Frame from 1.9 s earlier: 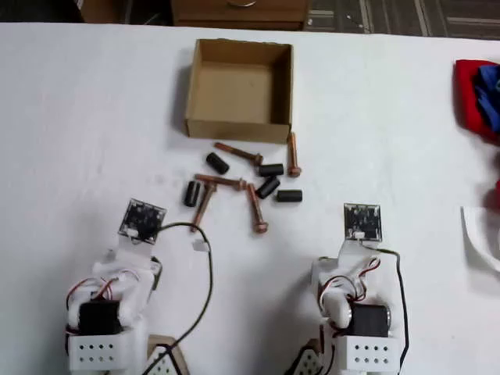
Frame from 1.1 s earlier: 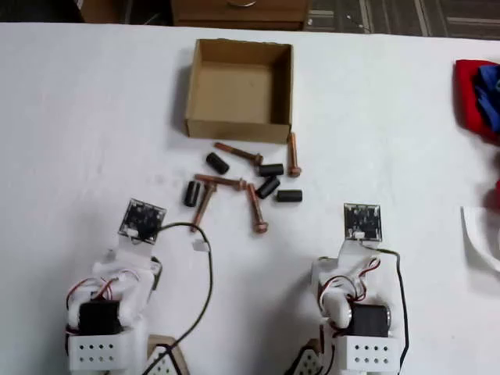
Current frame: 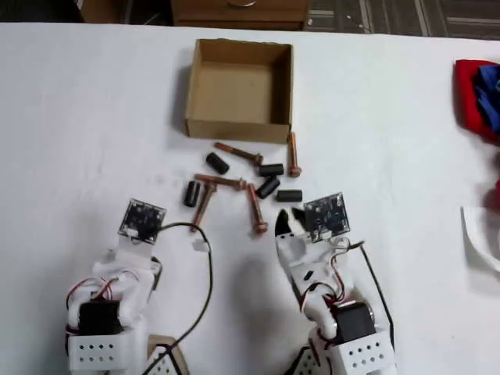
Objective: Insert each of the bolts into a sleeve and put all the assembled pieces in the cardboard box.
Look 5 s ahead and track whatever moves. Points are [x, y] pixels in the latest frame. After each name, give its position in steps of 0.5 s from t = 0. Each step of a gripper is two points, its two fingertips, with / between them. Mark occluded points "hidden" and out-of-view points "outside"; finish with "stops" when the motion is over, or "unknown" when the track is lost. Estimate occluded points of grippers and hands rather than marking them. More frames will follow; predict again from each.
right gripper: [284, 209]/[293, 208] [317, 155]/[326, 154] [324, 159]/[332, 157] [304, 180]/[312, 180] [287, 186]/[296, 189] [286, 193]/[297, 197] [285, 196]/[299, 202] [284, 198]/[302, 208] [289, 191]/[302, 211] [287, 187]/[297, 209] [287, 188]/[295, 206]

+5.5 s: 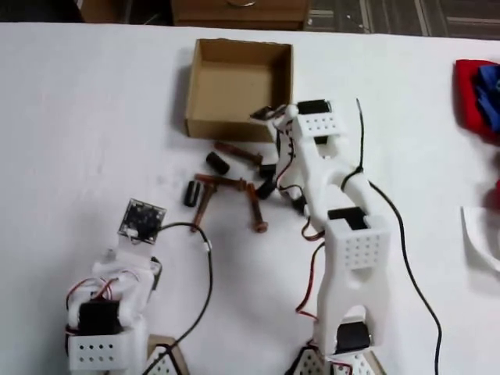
left gripper: [130, 259]/[136, 261] [130, 259]/[136, 261] [130, 259]/[136, 261] [130, 259]/[136, 261] [130, 259]/[136, 261] [120, 229]/[127, 231] [114, 216]/[122, 218] [115, 226]/[123, 228] [115, 225]/[123, 227] [139, 187]/[151, 193] [187, 181]/[202, 188]
right gripper: [287, 188]/[294, 202] [299, 187]/[307, 200] [310, 186]/[320, 197] [324, 185]/[336, 190] [338, 183]/[352, 180] [319, 204]/[330, 211] [306, 217]/[315, 230] [306, 217]/[315, 230] [307, 215]/[317, 227] [307, 204]/[319, 213] [330, 215]/[341, 223]

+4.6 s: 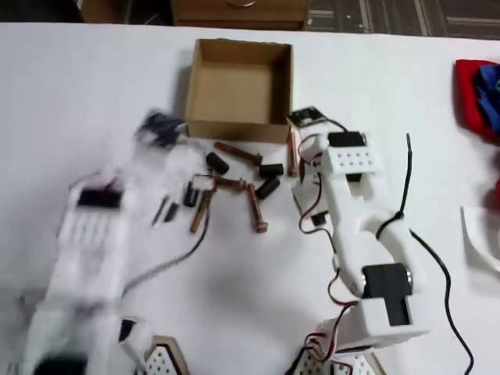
copper-coloured bolt: [203, 206] [203, 206] [203, 206] [200, 195] [197, 180] [193, 165] [209, 137] [230, 104] [251, 72] [258, 67] [261, 68]
left gripper: [145, 178]/[158, 184] [197, 181]/[212, 189] [198, 190]/[215, 198] [197, 181]/[212, 187] [195, 166]/[207, 172] [193, 152]/[202, 156] [208, 130]/[217, 134] [227, 107]/[237, 109] [247, 83]/[257, 85] [253, 79]/[264, 80] [257, 79]/[267, 81]
right gripper: [307, 202]/[319, 209] [335, 219]/[347, 226] [344, 217]/[356, 224] [345, 218]/[357, 224] [344, 219]/[356, 225] [343, 221]/[356, 226] [321, 195]/[335, 198] [295, 163]/[309, 163] [268, 130]/[283, 127] [263, 125]/[278, 122] [264, 126]/[279, 123]

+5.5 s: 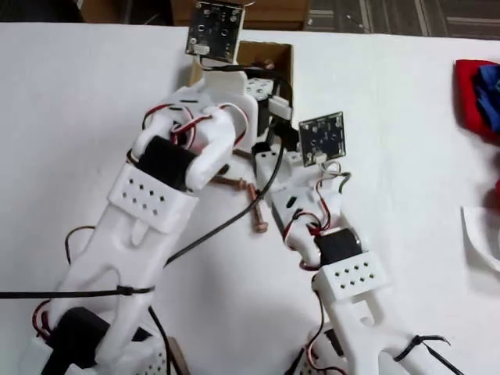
black sleeve: [273, 131] [273, 132] [273, 134] [273, 134] hidden hidden hidden hidden hidden [281, 107] [279, 105]
copper-coloured bolt: [265, 69] [268, 89] [270, 109] [272, 121] hidden [269, 115] [274, 116] hidden hidden hidden hidden
left gripper: [260, 80]/[270, 81] [238, 82]/[255, 86] [215, 85]/[239, 91] [161, 111]/[185, 116] [100, 160]/[119, 161] [100, 177]/[119, 177] stops
right gripper: [266, 128]/[280, 125] [265, 128]/[281, 125] [264, 128]/[282, 124] [268, 123]/[285, 120] [269, 108]/[283, 106] [264, 96]/[277, 95] [270, 98]/[284, 97] [277, 98]/[294, 97] [284, 98]/[305, 97] [289, 98]/[312, 96] [291, 97]/[315, 95]

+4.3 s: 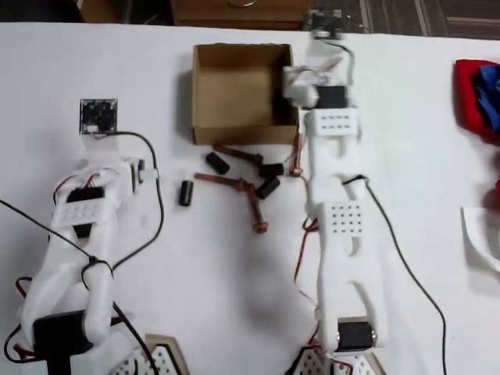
black sleeve: [268, 187] [268, 187] [268, 187] [268, 187] hidden hidden hidden [310, 255] [310, 255] [307, 257] [305, 260]
right gripper: [287, 98]/[311, 97] [290, 97]/[314, 96] [293, 97]/[317, 95] [292, 102]/[315, 97] [268, 148]/[287, 158] [257, 174]/[272, 199] [260, 177]/[271, 198] [270, 191]/[279, 205] [298, 249]/[311, 259] [306, 246]/[317, 261] [311, 246]/[321, 265]

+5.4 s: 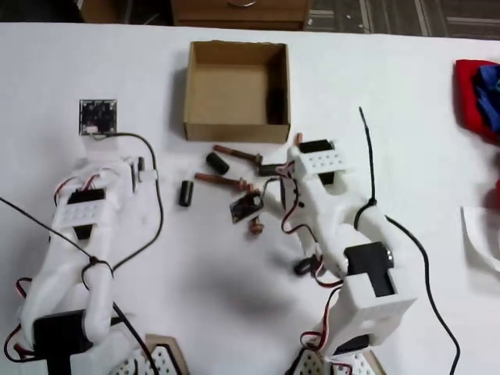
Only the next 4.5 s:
black sleeve: [306, 265] [309, 269] [309, 271] [309, 268] [307, 257] [307, 252] [307, 240] hidden hidden hidden
right gripper: [307, 255]/[316, 270] [308, 259]/[316, 273] [309, 262]/[316, 277] [309, 260]/[315, 274] [307, 250]/[311, 265] [308, 244]/[311, 260] [308, 232]/[310, 248] [302, 209]/[306, 223] [297, 199]/[302, 213] [296, 199]/[302, 213]

